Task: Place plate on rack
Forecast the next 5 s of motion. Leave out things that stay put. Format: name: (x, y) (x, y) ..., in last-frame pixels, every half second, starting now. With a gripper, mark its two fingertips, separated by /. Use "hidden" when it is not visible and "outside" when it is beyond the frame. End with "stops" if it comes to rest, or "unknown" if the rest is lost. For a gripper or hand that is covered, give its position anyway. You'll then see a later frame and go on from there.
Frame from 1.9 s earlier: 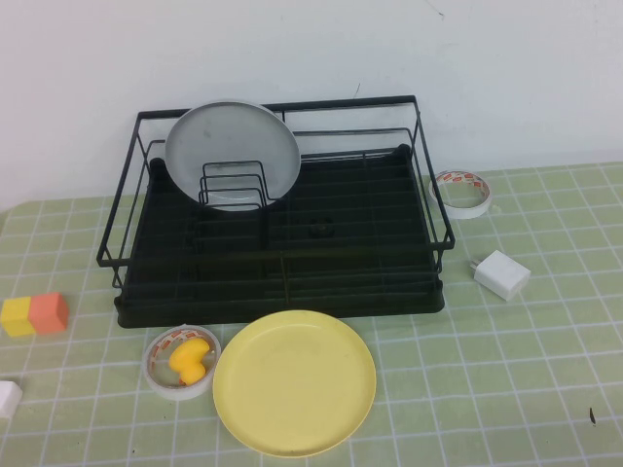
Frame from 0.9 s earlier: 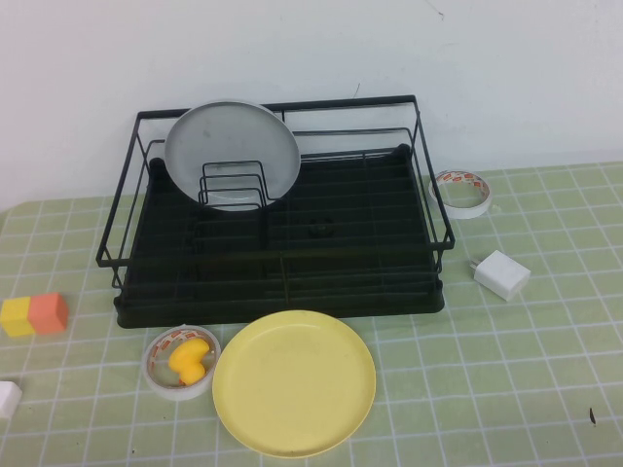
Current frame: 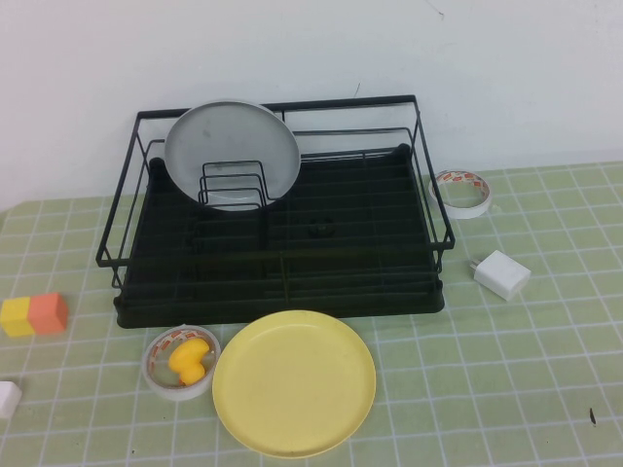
yellow plate: (294, 383) (294, 383) (294, 383) (294, 383) (294, 383) (294, 383) (300, 406) (280, 391) (215, 368) (111, 389) (41, 352)
robot's right gripper: outside outside (617, 328)/(617, 328) (411, 355)/(411, 355) (354, 368)/(372, 358) (359, 382)/(380, 371) (367, 378)/(368, 378) (356, 330)/(357, 330) (280, 285)/(280, 284) (197, 299)/(198, 296) (167, 279)/(184, 220)

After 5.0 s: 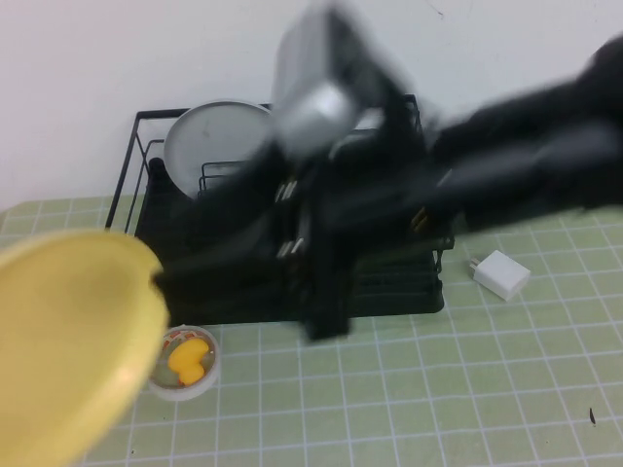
yellow plate: (41, 352) (91, 234) (178, 160) (216, 154) (226, 164) (231, 164) (236, 164) stops
robot's left gripper: outside outside/(12, 268) (145, 93)/(151, 105) (202, 100)/(206, 110) (207, 114)/(214, 124) (200, 69)/(223, 96) (175, 12)/(177, 13) outside outside outside outside
robot's right gripper: (167, 279)/(184, 220) (427, 222)/(427, 217) (518, 293)/(518, 292) (587, 291)/(587, 290) (594, 286)/(594, 285) (594, 286)/(594, 285) outside outside outside outside outside

